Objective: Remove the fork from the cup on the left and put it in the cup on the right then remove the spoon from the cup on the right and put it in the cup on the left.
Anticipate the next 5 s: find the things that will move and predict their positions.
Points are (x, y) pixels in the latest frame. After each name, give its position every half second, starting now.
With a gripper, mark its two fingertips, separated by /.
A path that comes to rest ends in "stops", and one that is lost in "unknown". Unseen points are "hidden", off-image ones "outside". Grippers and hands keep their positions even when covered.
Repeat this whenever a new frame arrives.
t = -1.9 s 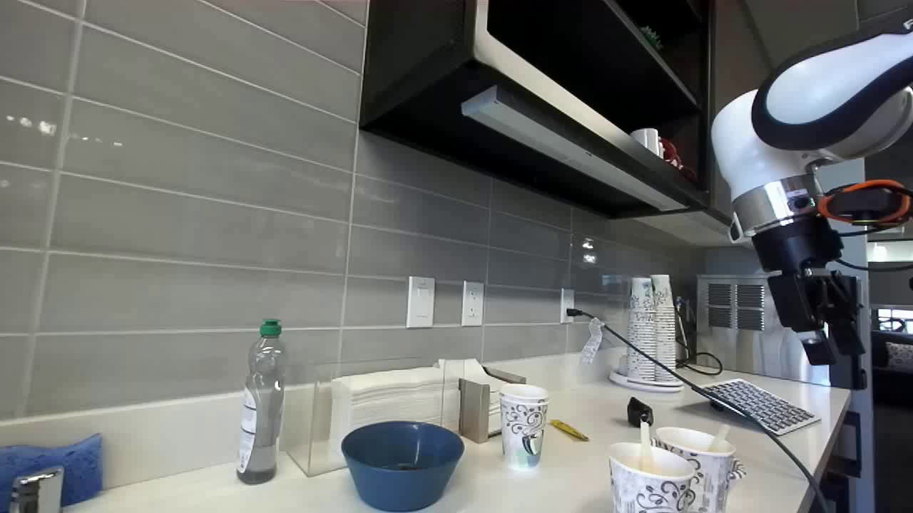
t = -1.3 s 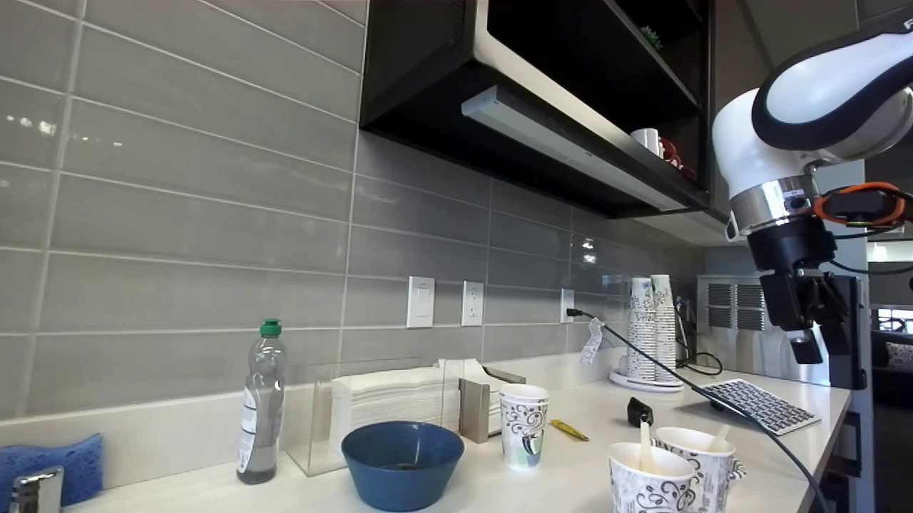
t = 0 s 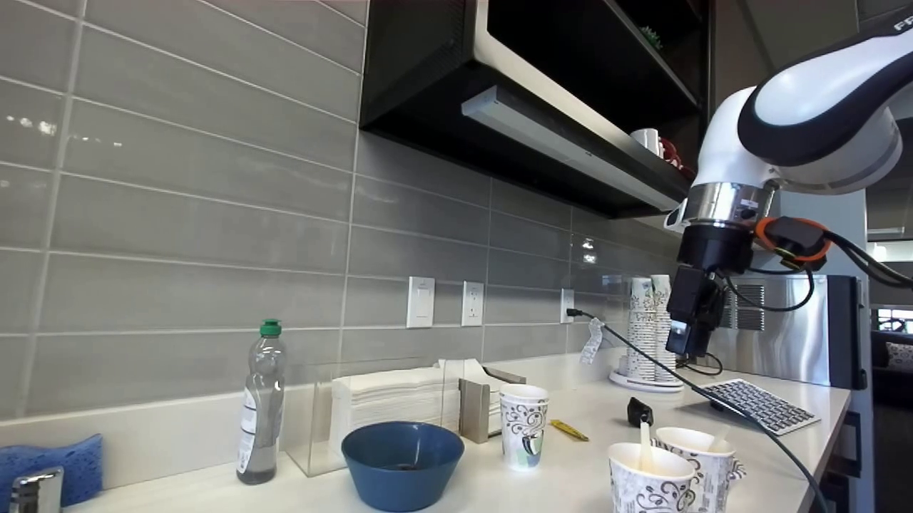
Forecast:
white plastic fork: (648, 475) (648, 475) (648, 475) (648, 475) (648, 475) (646, 475) (643, 473) (649, 451) (666, 398) (685, 367) (692, 385)
gripper: (695, 356)/(676, 354) (680, 375)/(687, 376) (655, 400)/(678, 399) (637, 420)/(662, 418) (641, 443)/(656, 442) (643, 442)/(645, 442) (639, 434)/(640, 434) (649, 407)/(650, 407) (670, 350)/(671, 349) (694, 315)/(694, 314) (698, 342)/(698, 341)

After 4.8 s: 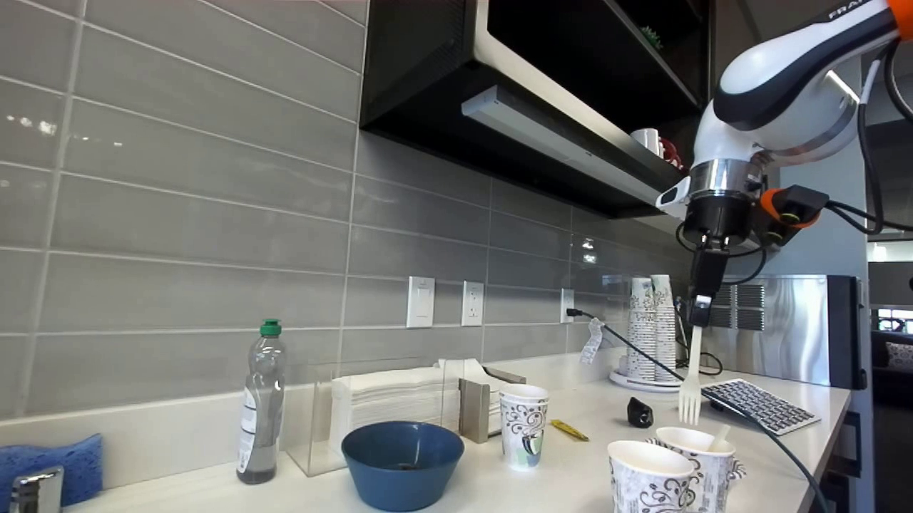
white plastic fork: (693, 373) (690, 402) (693, 435) (706, 466) stops
gripper: (699, 329)/(700, 328) (696, 360)/(696, 360) (690, 385)/(690, 384) (689, 384)/(686, 382) (732, 390)/(708, 378) (776, 424)/(727, 397) (769, 437)/(715, 405) (754, 435)/(703, 403) (748, 436)/(699, 406) (738, 428)/(693, 399) (731, 424)/(688, 396)

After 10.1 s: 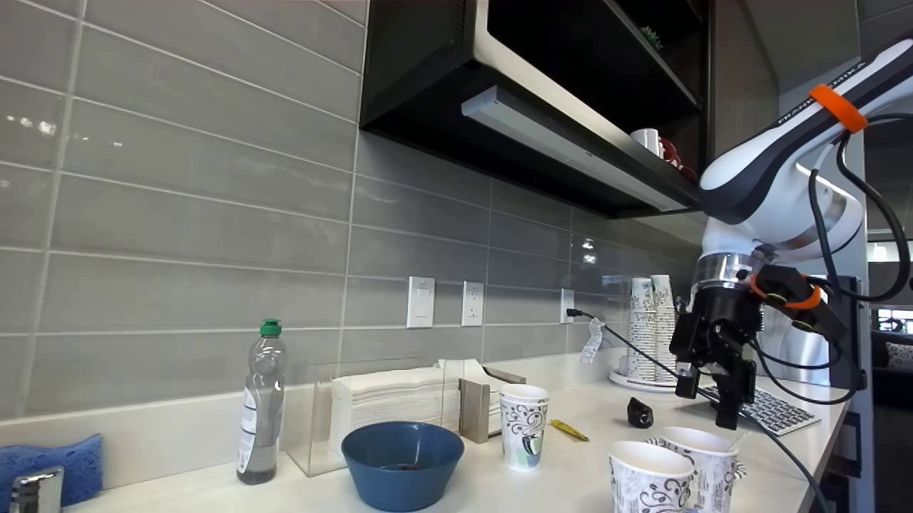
white plastic fork: (708, 470) (708, 470) (708, 470) (708, 470) (708, 470) (708, 470) (708, 471) (710, 471) (710, 472) (695, 468) (675, 450)
white plastic spoon: (709, 472) (709, 472) (709, 472) (709, 472) (709, 472) (709, 472) (711, 471) (715, 471) (716, 467) (701, 439) (705, 392)
gripper: (728, 429)/(689, 401) (754, 420)/(702, 390) (773, 428)/(714, 401) (796, 447)/(723, 414) (788, 455)/(714, 418) (770, 454)/(734, 436) (773, 453)/(733, 434) (757, 446)/(747, 441) (750, 437)/(747, 435) (728, 402)/(725, 401) (729, 348)/(726, 347)

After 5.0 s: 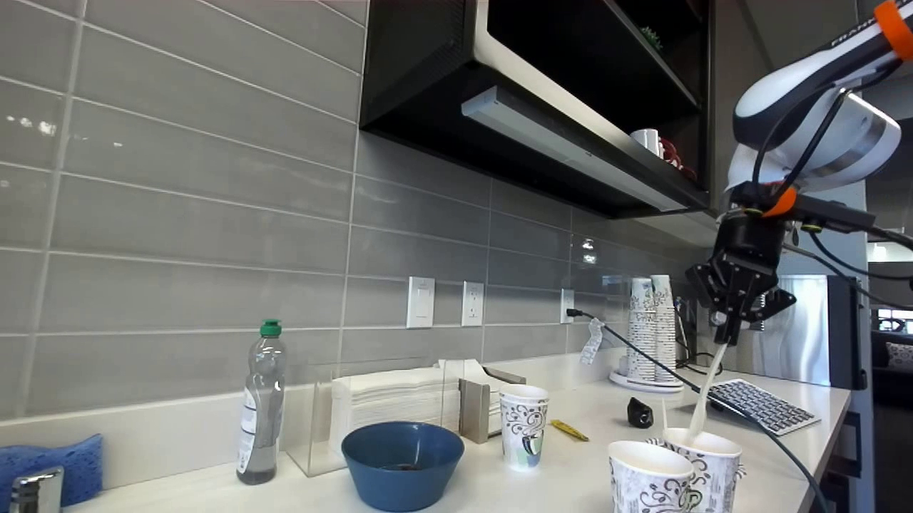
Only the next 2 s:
white plastic spoon: (705, 392) (688, 394) (671, 396) (655, 401) (650, 458)
gripper: (729, 348)/(726, 347) (736, 278)/(733, 277) (705, 310)/(703, 309) (674, 346)/(672, 345) (664, 357)/(648, 349)

